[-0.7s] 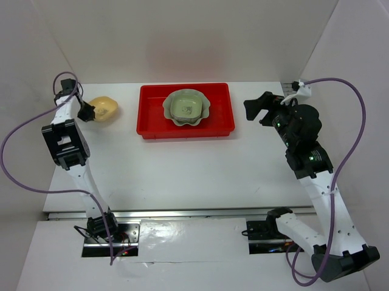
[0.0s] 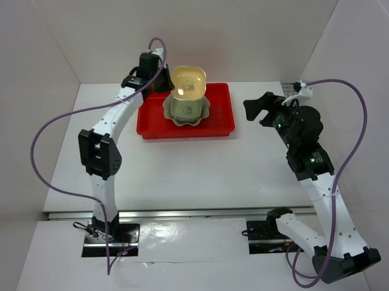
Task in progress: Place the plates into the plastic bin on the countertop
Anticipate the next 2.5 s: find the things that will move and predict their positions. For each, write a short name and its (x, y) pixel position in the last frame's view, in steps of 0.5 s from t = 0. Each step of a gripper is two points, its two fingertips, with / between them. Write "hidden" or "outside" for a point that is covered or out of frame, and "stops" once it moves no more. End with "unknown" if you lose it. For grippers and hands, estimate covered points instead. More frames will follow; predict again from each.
yellow square plate: (188, 83) (186, 94) (186, 106) stops
robot's left gripper: (172, 86)/(172, 86) (174, 96)/(174, 96) (166, 97)/(181, 96) (133, 78)/(155, 73) (108, 144)/(129, 140) (105, 148)/(126, 144)
robot's right gripper: (245, 101)/(266, 104) (247, 101)/(268, 104) (247, 101)/(268, 104) (248, 105)/(270, 108) (262, 112)/(286, 113) (270, 116)/(295, 119)

